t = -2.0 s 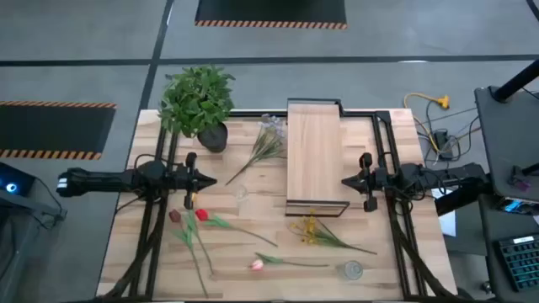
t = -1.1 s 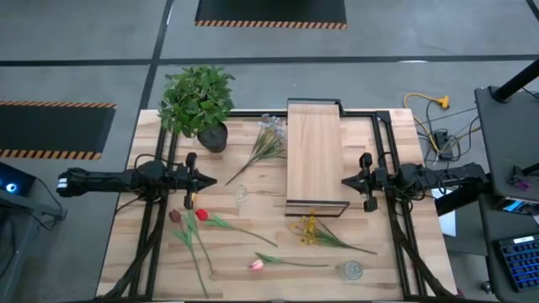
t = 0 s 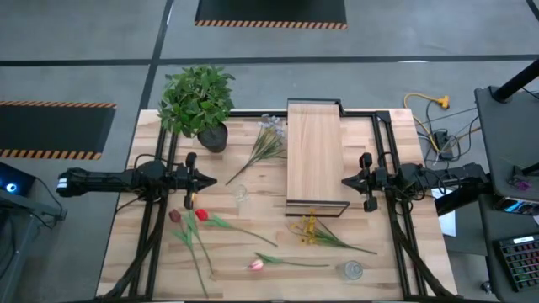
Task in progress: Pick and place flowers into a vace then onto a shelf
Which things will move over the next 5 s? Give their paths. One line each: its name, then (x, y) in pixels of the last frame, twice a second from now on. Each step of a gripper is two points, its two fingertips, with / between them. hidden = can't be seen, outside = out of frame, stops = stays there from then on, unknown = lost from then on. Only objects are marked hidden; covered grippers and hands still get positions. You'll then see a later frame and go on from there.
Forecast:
robot's right gripper: (341, 181)/(341, 181) (341, 181)/(341, 181) (341, 181)/(341, 181) (341, 181)/(341, 181) (341, 181)/(341, 181) (341, 181)/(341, 181) (341, 181)/(341, 181) (341, 181)/(341, 181) (341, 181)/(341, 181) (345, 177)/(345, 177) (359, 179)/(357, 170)

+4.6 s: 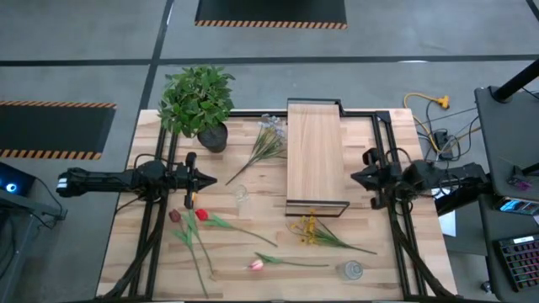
robot's right gripper: (352, 176)/(352, 176) (360, 182)/(357, 171) (339, 194)/(336, 182) (330, 227)/(327, 215) (327, 248)/(327, 236) (322, 255)/(323, 244) (324, 247)/(327, 234) (323, 245)/(326, 231) (324, 244)/(326, 232) (324, 241)/(325, 236) (326, 241)/(326, 241)

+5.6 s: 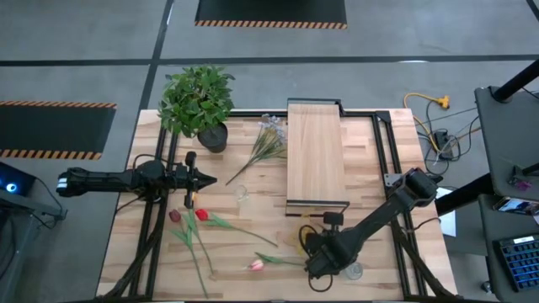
yellow flower bunch: (318, 237) (328, 243) (337, 249) (347, 254) (346, 257) (344, 260) (343, 263) (341, 259) (343, 258) (348, 255) (352, 248)
clear glass vase: (350, 270) (350, 270) (350, 270) (350, 270) (350, 270) (350, 270) (350, 270) (350, 270) (349, 269) (345, 263) (341, 251)
robot's right gripper: (326, 239)/(326, 239) (324, 229)/(324, 229) (337, 230)/(337, 230) (345, 261)/(345, 261) (343, 272)/(343, 272) (343, 271)/(343, 271) (343, 269)/(343, 269) (341, 264)/(341, 264) (344, 264)/(344, 264) (345, 258)/(345, 258) (345, 247)/(345, 247)

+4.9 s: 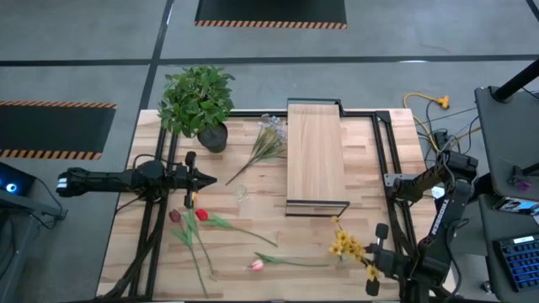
yellow flower bunch: (351, 249) (354, 242) (353, 242) (353, 238) (356, 224) stops
clear glass vase: (342, 253) (339, 244) stops
robot's right gripper: (345, 249)/(345, 249) (346, 241)/(346, 241) (344, 248)/(346, 241) (349, 259)/(351, 239) (357, 252)/(359, 228) (350, 251)/(352, 226) (321, 271)/(321, 247) (301, 292)/(299, 270) (284, 291)/(283, 272) (283, 279)/(283, 263) (287, 272)/(286, 258)

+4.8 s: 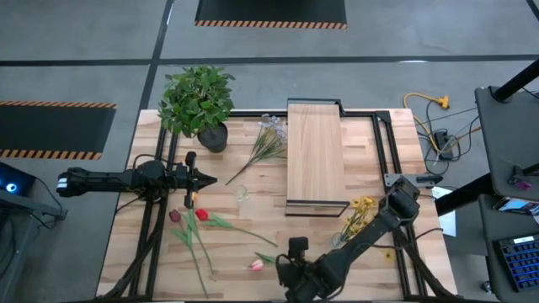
pink tulip: (283, 263) (283, 263) (283, 263) (283, 264) (280, 263) (286, 254) (305, 235) (307, 232) (308, 232) (311, 232) (313, 231)
robot's right gripper: (286, 272)/(286, 257) (288, 268)/(288, 254) (292, 268)/(291, 259) (293, 264)/(293, 264) (291, 261)/(291, 261) (299, 251)/(299, 251) (314, 236)/(314, 236) (316, 234)/(316, 234) (318, 233)/(318, 233) stops

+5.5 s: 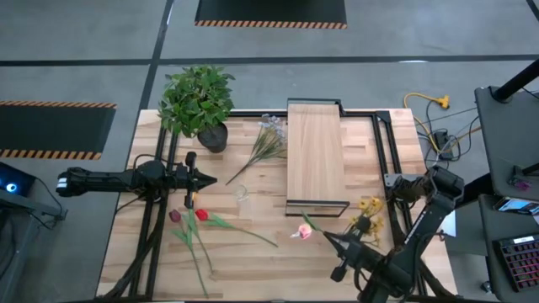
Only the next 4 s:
pink tulip: (316, 231) (319, 232) (323, 234) (327, 239) (333, 248) (336, 255) (334, 245) (334, 237) (332, 234)
robot's right gripper: (324, 233)/(324, 233) (328, 232)/(328, 232) (328, 235)/(328, 235) (337, 241)/(337, 241) (342, 252)/(342, 252) (340, 249)/(340, 249) (338, 242)/(338, 242) stops

